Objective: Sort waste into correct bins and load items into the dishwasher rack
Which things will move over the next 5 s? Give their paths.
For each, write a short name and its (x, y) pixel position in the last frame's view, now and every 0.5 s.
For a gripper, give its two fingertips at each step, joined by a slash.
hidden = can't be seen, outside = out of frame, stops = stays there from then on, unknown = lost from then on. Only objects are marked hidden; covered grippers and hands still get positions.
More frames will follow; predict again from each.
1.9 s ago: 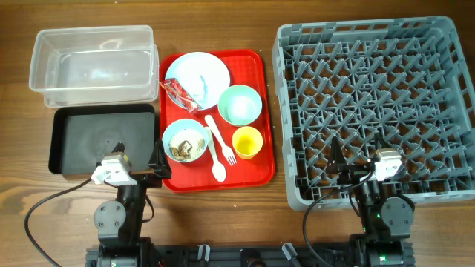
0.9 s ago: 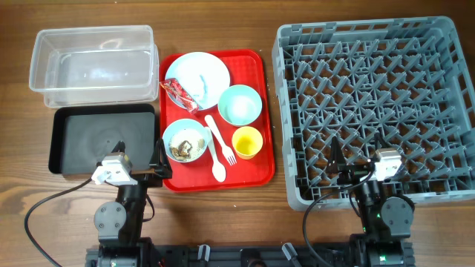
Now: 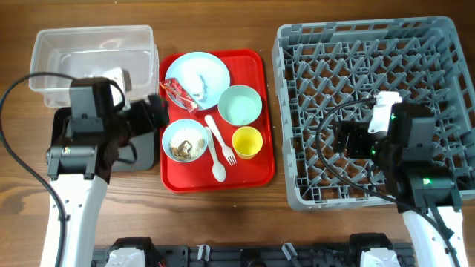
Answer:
crumpled white napkin: (194, 85) (194, 85) hidden hidden (119, 81) stops
red wrapper: (180, 95) (180, 95) (180, 95) (180, 95) (180, 95) (180, 95) hidden (194, 86) (164, 87) (127, 89) (98, 90)
robot's left gripper: (130, 119)/(167, 108) (175, 72)/(207, 68) (190, 84)/(201, 82) (149, 43)/(152, 42) (168, 82)/(187, 77) (179, 101)/(194, 94) (182, 98)/(194, 93) (190, 88)/(191, 88) (146, 52)/(146, 52) (135, 97)/(163, 85) (201, 143)/(226, 143)

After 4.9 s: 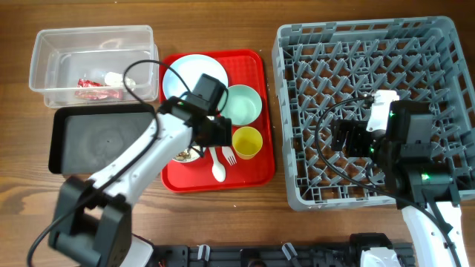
light blue bowl: (185, 140) (186, 141) (166, 134) (141, 127) (128, 120) (127, 112) (171, 128) (190, 142) stops
rice and food scraps: (186, 146) (187, 148) (166, 141) (138, 135) (125, 139) (121, 142) stops
yellow cup: (247, 142) (247, 142) (247, 142) (247, 142) (247, 142) (247, 142) (247, 142) (247, 142) (247, 142) (252, 102) (288, 104)
robot's left gripper: (199, 138)/(227, 137) (208, 143)/(213, 144) (206, 137)/(206, 137) (149, 114)/(149, 114) (122, 109)/(122, 109) (107, 98)/(107, 98) (178, 111)/(178, 111) (206, 138)/(222, 139) (229, 135)/(245, 139) (242, 105)/(242, 105) (283, 107)/(283, 107)
robot's right gripper: (332, 124)/(371, 125) (332, 125)/(371, 126) (332, 125)/(371, 126) (332, 125)/(371, 126) (332, 125)/(371, 126) (332, 125)/(371, 126) (332, 125)/(371, 126) (332, 125)/(371, 126) (332, 125)/(371, 127) (325, 114)/(362, 113) (285, 124)/(293, 98)

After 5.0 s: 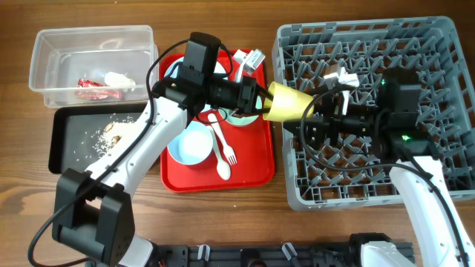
yellow cup: (288, 104) (310, 107) (331, 111) (349, 128) (351, 135) (348, 133) (348, 133) (348, 133) (348, 133) (348, 133) hidden
mint green bowl: (240, 105) (240, 105) (240, 105) (240, 105) (240, 105) (240, 105) (240, 105) (279, 73) (318, 42) (332, 39) hidden
robot's left gripper: (283, 107)/(283, 107) (283, 110)/(283, 110) (200, 101)/(216, 95) (153, 110)/(177, 104) (151, 111)/(181, 103) (121, 127)/(151, 111) (116, 128)/(146, 110) stops
robot's right gripper: (285, 124)/(293, 98) (288, 118)/(291, 99) (307, 114)/(326, 110) (356, 133)/(382, 142) (338, 123)/(372, 135) (260, 100)/(289, 88) (248, 115)/(264, 116) (268, 97)/(268, 97) (346, 19)/(347, 19) (336, 39)/(336, 39) (293, 75)/(316, 65)

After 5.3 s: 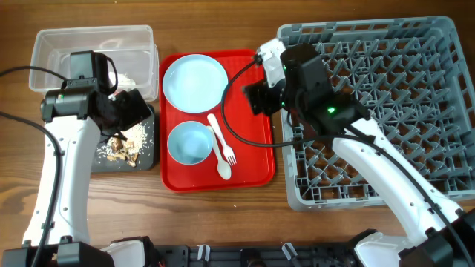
light blue bowl: (190, 143) (194, 139) (208, 128) (358, 22) (371, 41) hidden hidden (335, 66) stops
white plastic fork: (222, 139) (223, 139) (226, 137) (226, 137) (226, 137) (226, 137) (226, 137) (226, 137) (227, 135) (230, 130) (233, 124)
robot's left gripper: (114, 130)/(145, 111) (83, 146)/(112, 117) stops
robot's right gripper: (243, 90)/(269, 75) (208, 146)/(223, 141) (227, 127)/(227, 127) (385, 20)/(385, 20) (385, 42)/(385, 42) (336, 71)/(348, 67) (257, 110)/(278, 99) (229, 147)/(244, 134) (231, 150)/(246, 138) (234, 154)/(242, 144) (237, 150)/(243, 145)

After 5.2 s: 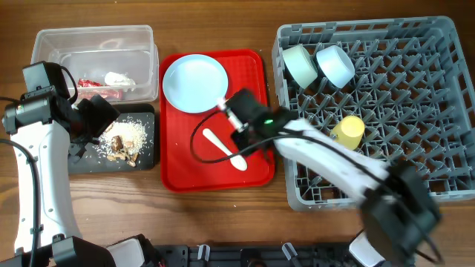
white plastic spoon: (226, 151) (226, 151) (226, 151) (230, 143) (246, 107) (279, 113) (297, 127) stops
light blue plate: (195, 83) (195, 83) (195, 83) (195, 83) (195, 83) (195, 83) (195, 83) (195, 83) (202, 88) (225, 85) hidden
robot's right gripper: (242, 139)/(249, 135) (297, 142)/(312, 140) (254, 132)/(275, 121) (234, 170)/(246, 152) (238, 165)/(245, 158) (293, 129)/(304, 127) (282, 123)/(303, 120) (219, 75)/(241, 69) (224, 97)/(239, 96) (244, 104)/(245, 104) (361, 85)/(361, 85)

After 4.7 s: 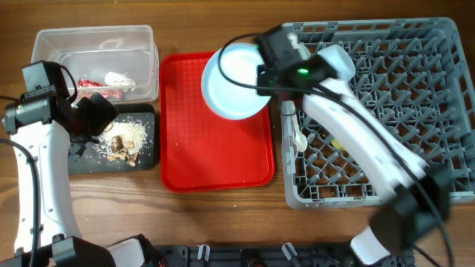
light blue plate: (237, 81) hidden hidden hidden (332, 110) stops
robot's left gripper: (86, 145)/(114, 115) (86, 144)/(114, 115) (89, 142)/(116, 112) (148, 127)/(184, 121) (132, 154)/(173, 154) (131, 155)/(172, 156) (132, 156)/(172, 157) (132, 156)/(172, 156) (132, 156)/(172, 157) (129, 158)/(170, 159) (130, 136)/(169, 140)
robot's right gripper: (273, 80)/(273, 80) (382, 96)/(382, 96) (327, 93)/(361, 97) (310, 103)/(347, 104) (336, 140)/(375, 144) (332, 137)/(371, 144) (352, 136)/(394, 132) (332, 138)/(371, 134) stops

